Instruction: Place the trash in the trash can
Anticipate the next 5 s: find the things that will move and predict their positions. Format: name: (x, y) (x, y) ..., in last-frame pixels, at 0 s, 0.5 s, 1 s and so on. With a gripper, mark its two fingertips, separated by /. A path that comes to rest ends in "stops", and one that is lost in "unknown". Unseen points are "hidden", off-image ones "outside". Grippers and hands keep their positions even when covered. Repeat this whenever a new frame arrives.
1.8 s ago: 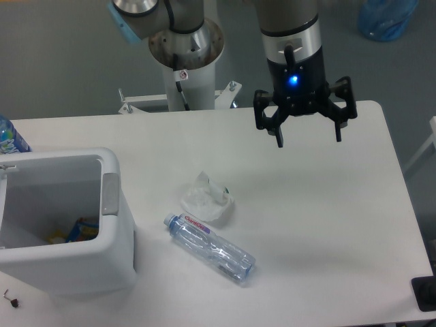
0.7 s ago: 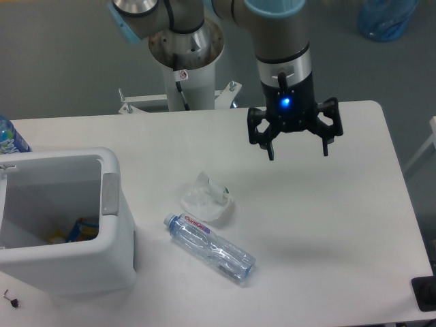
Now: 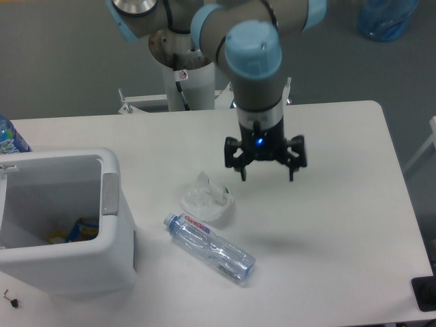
crumpled white wrapper: (207, 199) (207, 199) (207, 199) (207, 199) (204, 200) (205, 199) (220, 196) (219, 192) (171, 181) (117, 172) (64, 175)
gripper: (289, 177)/(245, 177) (261, 195)/(224, 182) (250, 202)/(216, 188) (243, 211)/(210, 196) (234, 212)/(215, 203) (226, 209)/(226, 209) (252, 202)/(252, 202) (251, 196)/(251, 196) (238, 192)/(238, 192) (156, 164)/(156, 164) (83, 174)/(83, 174)

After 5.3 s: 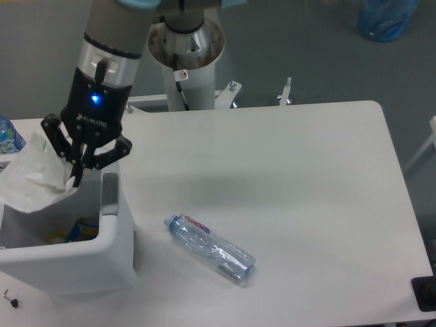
crumpled white wrapper: (35, 176) (69, 229) (79, 238) stops
clear plastic bottle: (211, 248) (211, 248) (211, 248) (211, 248) (211, 248) (211, 248) (211, 248) (211, 248) (211, 245) (220, 233) (221, 230)
gripper: (74, 180)/(74, 180) (102, 200)/(47, 182) (177, 198)/(121, 190) (265, 196)/(221, 207) (276, 215)/(240, 232) (276, 235)/(244, 254) (269, 254)/(237, 273) (261, 260)/(230, 278) (258, 260)/(227, 278) (253, 263)/(231, 276) (252, 263)/(231, 275)

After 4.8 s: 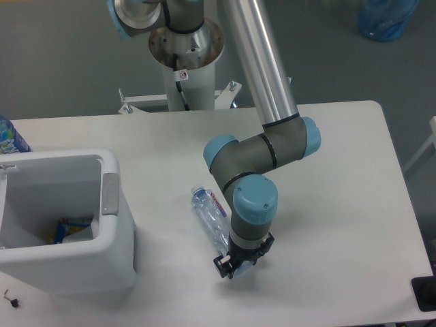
clear plastic bottle: (221, 231) (221, 230) (231, 229) (241, 220) (232, 193) (175, 154) (106, 149) (86, 158) (66, 167) (62, 182) (65, 199)
gripper: (252, 263)/(231, 275) (251, 264)/(232, 275) (256, 262)/(236, 273) (283, 258)/(257, 270) (266, 214)/(232, 223) (207, 174)/(165, 176) (124, 171)/(77, 167) (92, 182)/(42, 175) (76, 189)/(26, 183) (80, 206)/(31, 201) (84, 221)/(36, 217)

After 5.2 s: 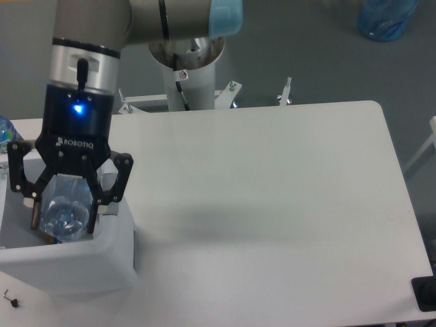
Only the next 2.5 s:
clear plastic bottle: (67, 206) (63, 214) (54, 220) (47, 222) stops
gripper: (87, 228)/(40, 225) (83, 239)/(37, 236) (94, 238)/(25, 233) (137, 237)/(69, 233) (227, 210)/(162, 211) (281, 169)/(224, 171)

